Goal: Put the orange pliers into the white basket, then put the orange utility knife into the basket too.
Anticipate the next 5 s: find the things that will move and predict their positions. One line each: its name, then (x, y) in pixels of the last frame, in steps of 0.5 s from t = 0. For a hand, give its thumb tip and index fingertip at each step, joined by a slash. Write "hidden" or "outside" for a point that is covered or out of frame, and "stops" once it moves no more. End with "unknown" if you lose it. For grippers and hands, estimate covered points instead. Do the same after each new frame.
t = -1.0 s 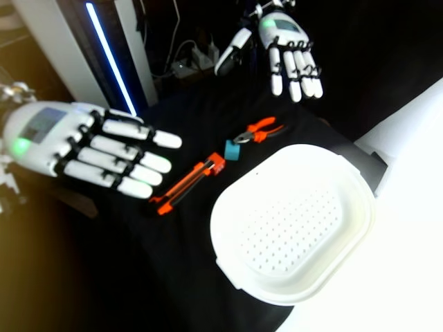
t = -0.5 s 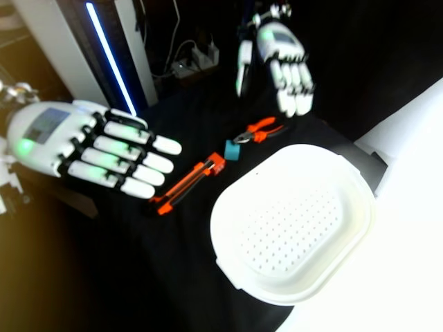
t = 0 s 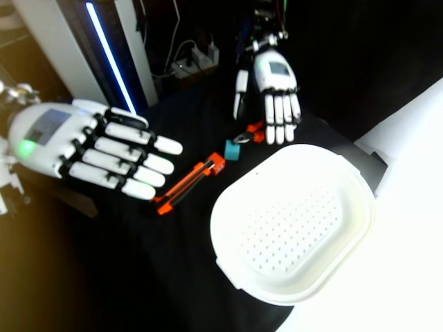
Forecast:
orange pliers: (260, 131) (262, 118) (275, 136) (287, 154) (299, 178) (305, 190) (305, 190) (297, 186) (286, 180) stops
orange and black utility knife: (183, 187) (183, 187) (183, 187) (183, 187) (183, 187) (183, 187) (183, 187) (178, 174) (173, 158) (166, 149) (160, 144)
white perforated basket: (292, 224) (290, 219) (291, 216) (291, 213) (293, 209) (293, 208) (293, 208) (284, 203) (272, 196) (268, 194) (267, 194)
teal cube: (232, 150) (232, 149) (232, 149) (232, 149) (232, 149) (232, 149) (232, 149) (226, 146) (219, 142) (217, 140) (220, 138)
red letter cube: (215, 163) (215, 163) (215, 163) (215, 163) (215, 163) (215, 163) (215, 163) (210, 154) (204, 143) (203, 137) (206, 134)
left robot hand: (146, 126)/(181, 150) (145, 129)/(179, 152) (146, 131)/(181, 153) (148, 133)/(184, 154) (149, 134)/(186, 153) (151, 139)/(190, 155) (167, 158)/(206, 182) (169, 153)/(205, 173) (169, 143)/(199, 155) (166, 136)/(195, 146) (160, 132)/(191, 144)
right robot hand: (237, 118)/(271, 142) (242, 131)/(267, 137) (256, 147)/(283, 158) (270, 163)/(299, 179) (274, 170)/(324, 206) (260, 125)/(312, 152) (267, 89)/(313, 98) (270, 81)/(314, 86) (271, 79)/(314, 84) stops

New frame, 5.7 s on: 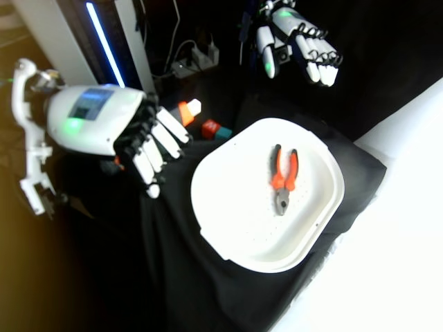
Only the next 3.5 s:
orange and black utility knife: (150, 137) (147, 142) (145, 147) (216, 162) (241, 158) (233, 187) stops
left robot hand: (152, 127)/(187, 140) (151, 130)/(186, 149) (150, 133)/(185, 158) (232, 154)/(264, 173) (266, 152)/(313, 173) (262, 144)/(314, 166) outside outside

